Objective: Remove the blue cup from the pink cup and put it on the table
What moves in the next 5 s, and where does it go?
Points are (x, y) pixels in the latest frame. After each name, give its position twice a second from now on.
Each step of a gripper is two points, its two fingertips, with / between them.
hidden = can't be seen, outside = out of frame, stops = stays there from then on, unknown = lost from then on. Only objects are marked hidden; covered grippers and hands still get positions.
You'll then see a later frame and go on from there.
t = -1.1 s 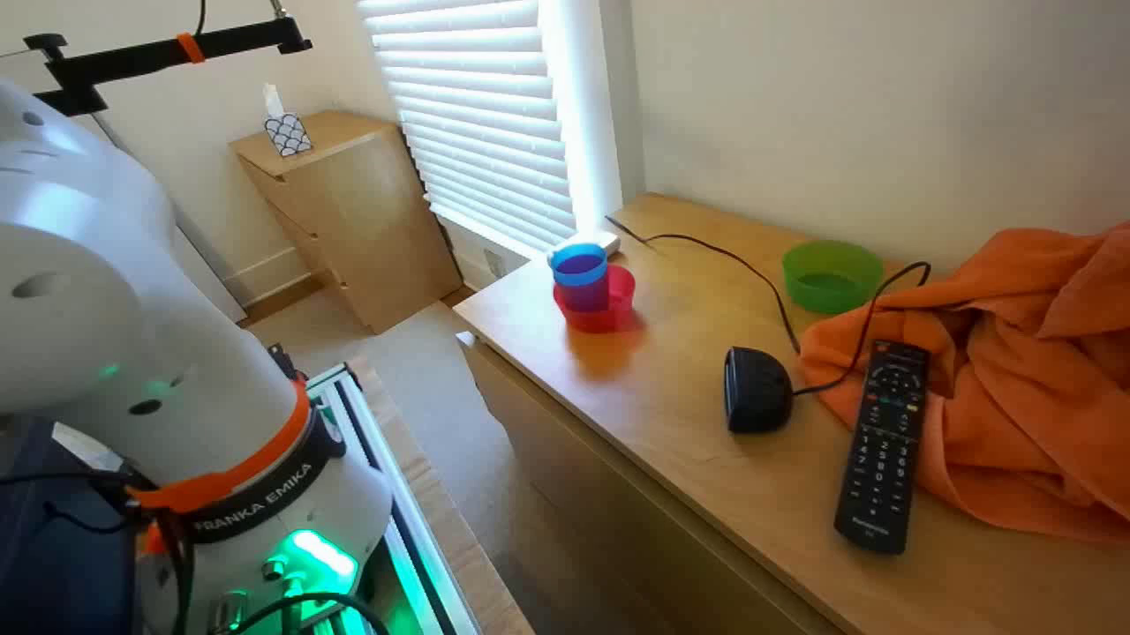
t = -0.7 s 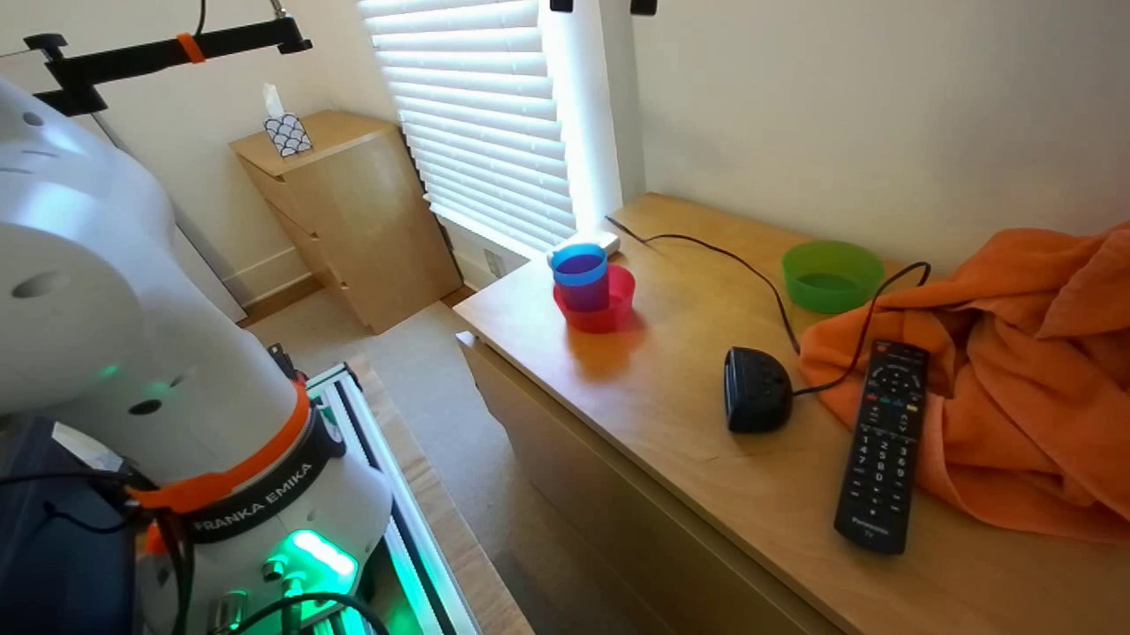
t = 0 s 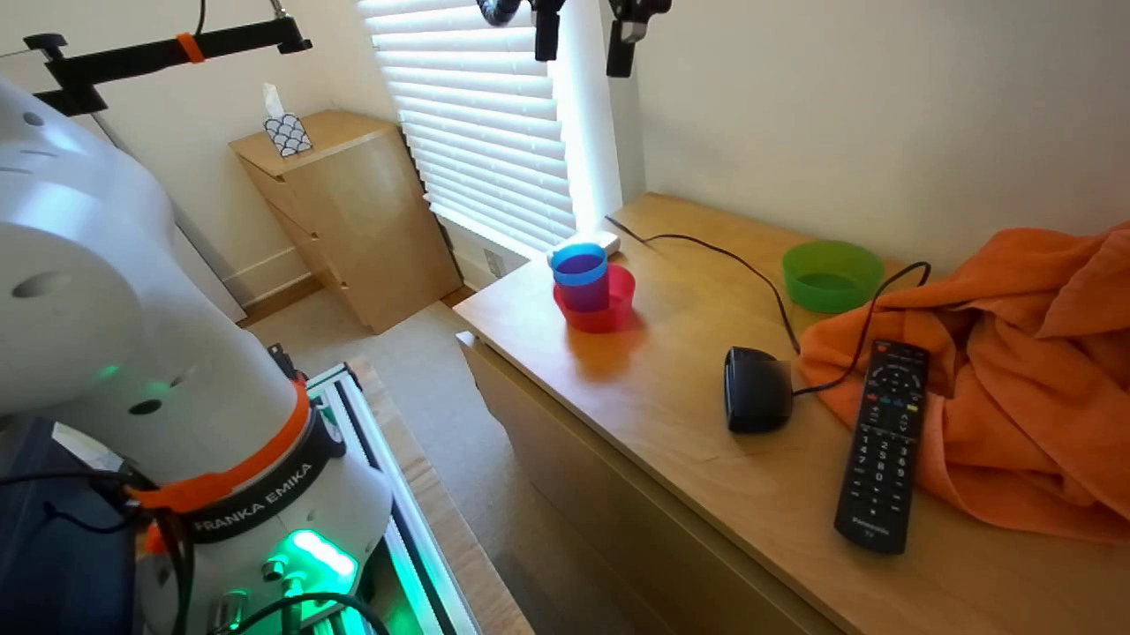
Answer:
blue plastic cup: (581, 277) (581, 277) (580, 277) (580, 278) (579, 279) (577, 276) (576, 275) (576, 275) (574, 270) (534, 246) (539, 234)
pink plastic cup: (584, 289) (584, 289) (584, 290) (583, 290) (583, 291) (582, 290) (581, 289) (581, 289) (579, 284) (538, 262) (545, 266)
gripper: (618, 80)/(551, 66) (604, 225)/(552, 198) (581, 256)/(551, 238) (583, 283)/(561, 266) (579, 285)/(573, 280) (587, 281)/(572, 269) (585, 274)/(566, 261) (583, 279)/(569, 270) (584, 266)/(583, 265) (549, 243)/(548, 242) (552, 247)/(550, 246)

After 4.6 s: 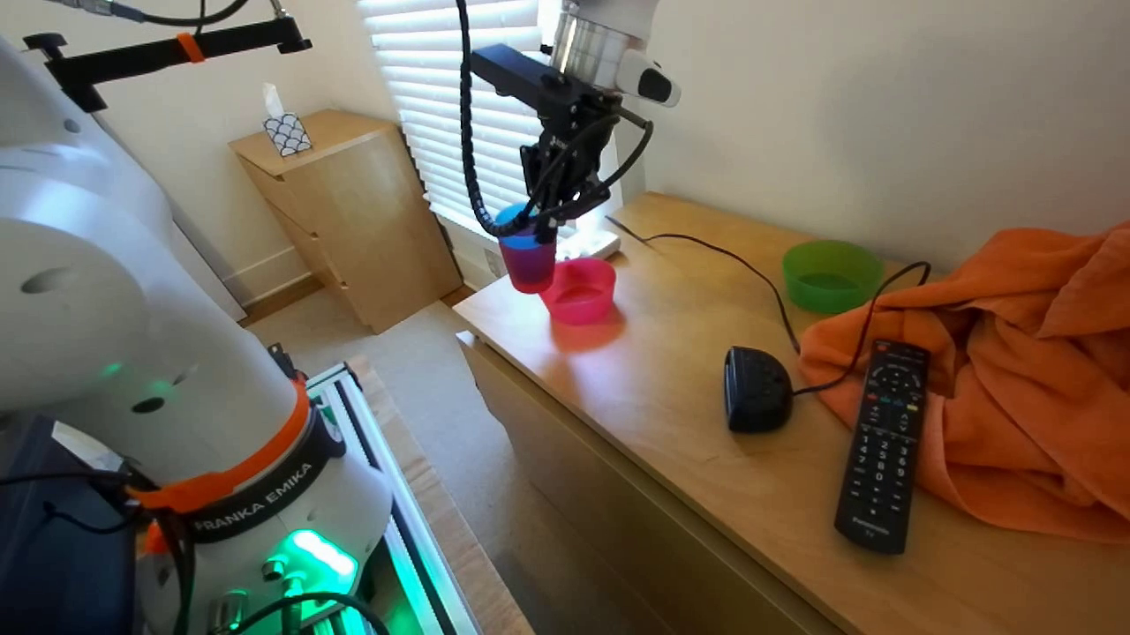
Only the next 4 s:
blue plastic cup: (526, 242) (542, 232) (558, 222) (583, 220) (627, 236) (670, 254) (705, 276) (722, 292) (729, 305)
pink plastic cup: (530, 258) (549, 268) (568, 279) (581, 286) stops
gripper: (544, 244)/(542, 243) (559, 244)/(557, 243) (585, 221)/(583, 220) (593, 189)/(592, 188) (649, 190)/(648, 189) (681, 254)/(679, 253) (714, 278)/(713, 277) (730, 294)/(728, 291) (744, 266)/(727, 239)

